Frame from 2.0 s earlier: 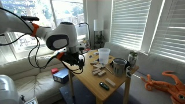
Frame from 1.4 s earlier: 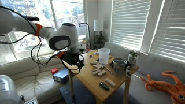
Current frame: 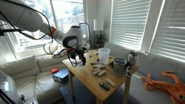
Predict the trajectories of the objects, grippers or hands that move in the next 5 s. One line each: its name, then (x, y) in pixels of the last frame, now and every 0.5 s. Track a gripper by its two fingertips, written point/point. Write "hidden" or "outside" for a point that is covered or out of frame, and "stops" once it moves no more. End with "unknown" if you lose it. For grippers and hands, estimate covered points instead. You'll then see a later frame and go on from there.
wooden block: (94, 64) (94, 64) (94, 64) (94, 64) (94, 64) (94, 64) (93, 63) (90, 63) (86, 63) (84, 63) (84, 63)
gripper: (84, 65)/(81, 60) (86, 66)/(83, 61) (89, 66)/(86, 61) (92, 65)/(90, 60) (93, 64)/(91, 59) (92, 65)/(91, 61) (90, 64)/(90, 63) (87, 64)/(87, 62) (82, 63)/(81, 62) (81, 64)/(79, 62) (85, 64)/(81, 60)

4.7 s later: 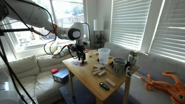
gripper: (83, 63)/(80, 61) (85, 66)/(81, 63) (87, 72)/(82, 67) (91, 72)/(86, 67) (93, 72)/(87, 67) (93, 71)/(88, 66) (93, 71)/(89, 67) (94, 73)/(89, 68) (94, 73)/(91, 69) (96, 72)/(91, 66) (96, 70)/(91, 65)

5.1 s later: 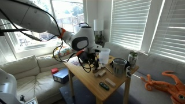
gripper: (96, 70)/(91, 65) (96, 68)/(91, 63) (96, 67)/(92, 63) (96, 67)/(93, 64) (97, 68)/(93, 63) (96, 70)/(93, 64) (96, 71)/(93, 65) (93, 74)/(89, 68) (95, 77)/(91, 71) (96, 78)/(91, 72) (100, 78)/(93, 73)

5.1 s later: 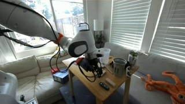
wooden block: (98, 74) (97, 73) (93, 69) (86, 66) (85, 65) stops
gripper: (100, 77)/(94, 73) (98, 75)/(95, 72) (91, 71)/(90, 69) (85, 66)/(84, 64) (85, 66)/(84, 64) (85, 65)/(84, 64) (85, 65)/(84, 64) (85, 66)/(84, 64) (85, 67)/(83, 63) (85, 67)/(83, 63) (86, 66)/(83, 61)

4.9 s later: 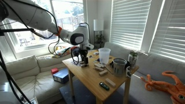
gripper: (86, 66)/(83, 62) (86, 65)/(84, 60) (86, 65)/(83, 60) (85, 66)/(83, 61) (85, 66)/(82, 60) (84, 65)/(82, 60) (87, 64)/(84, 59) (91, 69)/(88, 63) (96, 74)/(92, 68) (98, 77)/(94, 70) (104, 76)/(98, 70)

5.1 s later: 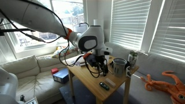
wooden block: (103, 73) (103, 73) (99, 70) (95, 67) (90, 63) (87, 62) (86, 61) (84, 60) (83, 60) stops
gripper: (105, 76)/(99, 70) (106, 76)/(101, 72) (103, 74)/(101, 72) (98, 71)/(97, 69) (90, 65)/(89, 63) (87, 63)/(86, 62) (87, 62)/(85, 62) (86, 62)/(83, 61) (85, 61)/(83, 61) (85, 62)/(82, 62) (84, 62)/(81, 62)

